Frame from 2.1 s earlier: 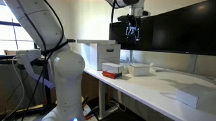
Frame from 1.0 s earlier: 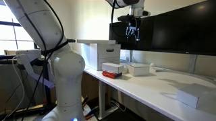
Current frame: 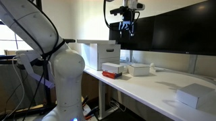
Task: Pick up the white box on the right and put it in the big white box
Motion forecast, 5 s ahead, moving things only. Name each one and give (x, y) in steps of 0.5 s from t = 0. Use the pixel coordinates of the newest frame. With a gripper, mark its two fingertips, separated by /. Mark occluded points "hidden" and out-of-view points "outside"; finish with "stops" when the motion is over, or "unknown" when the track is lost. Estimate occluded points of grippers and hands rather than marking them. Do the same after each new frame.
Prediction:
gripper: (130, 40)/(122, 38) (134, 40)/(124, 40) (164, 39)/(150, 40) (197, 42)/(175, 44) outside/(190, 51) outside/(203, 63) outside/(189, 72) (202, 82)/(178, 77) (206, 82)/(183, 79) (204, 84)/(182, 82) (205, 88)/(184, 84)

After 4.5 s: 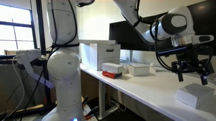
small white box: (195, 95) (195, 95) (195, 95) (195, 95) (195, 95) (195, 95) (195, 95) (195, 95) (193, 95) (190, 94) (187, 92)
gripper: (204, 84)/(182, 82) (206, 88)/(184, 85) (204, 91)/(183, 87) (195, 93)/(176, 87) (193, 92)/(175, 86) (194, 91)/(175, 85) (192, 87)/(174, 82) (210, 90)/(188, 84) outside/(198, 94) outside/(192, 92) (199, 83)/(180, 77)

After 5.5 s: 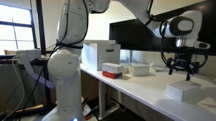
gripper: (187, 80)/(171, 75) (190, 80)/(174, 75) (204, 85)/(184, 78) (209, 90)/(188, 83) (205, 89)/(185, 82) (204, 91)/(184, 83) (206, 93)/(184, 85) (205, 93)/(184, 85) (198, 89)/(179, 82) (184, 80)/(168, 75) (182, 79)/(167, 75)

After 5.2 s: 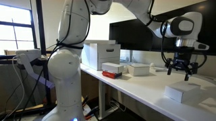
small white box: (182, 91) (182, 91) (182, 91) (182, 91) (182, 91) (182, 91) (179, 90) (175, 87) (171, 82) (167, 77) (160, 67)
gripper: (185, 81)/(170, 75) (193, 83)/(176, 77) (209, 96)/(186, 86) outside/(197, 94) (214, 97)/(189, 87) (200, 92)/(178, 84) (184, 89)/(167, 82) (183, 91)/(168, 85) (180, 89)/(166, 83) (173, 80)/(161, 76) (165, 67)/(154, 64)

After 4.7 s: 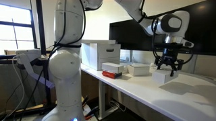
small white box: (165, 75) (158, 63) (153, 55) (148, 51) (142, 46) (137, 41) (133, 35) (127, 31) (120, 29) (113, 30) (109, 33)
gripper: (171, 76)/(158, 72) (162, 62)/(151, 60) (158, 55)/(147, 54) (155, 54)/(145, 53) (151, 45)/(140, 46) (142, 40)/(133, 41) (138, 34)/(129, 36) (134, 30)/(125, 33) (123, 29)/(115, 30) (115, 31)/(108, 31) (111, 33)/(104, 33)

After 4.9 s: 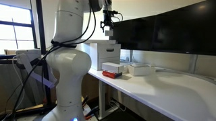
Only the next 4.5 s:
small white box: (109, 33) (106, 35) (104, 36) (102, 38) stops
gripper: (111, 33)/(104, 33) (107, 34)/(101, 33) (104, 36)/(98, 35) (104, 36)/(97, 34) (106, 33)/(98, 32) (115, 31)/(107, 31) (127, 28)/(119, 28) (135, 28)/(125, 29) (136, 34)/(125, 35) (133, 43)/(123, 44)

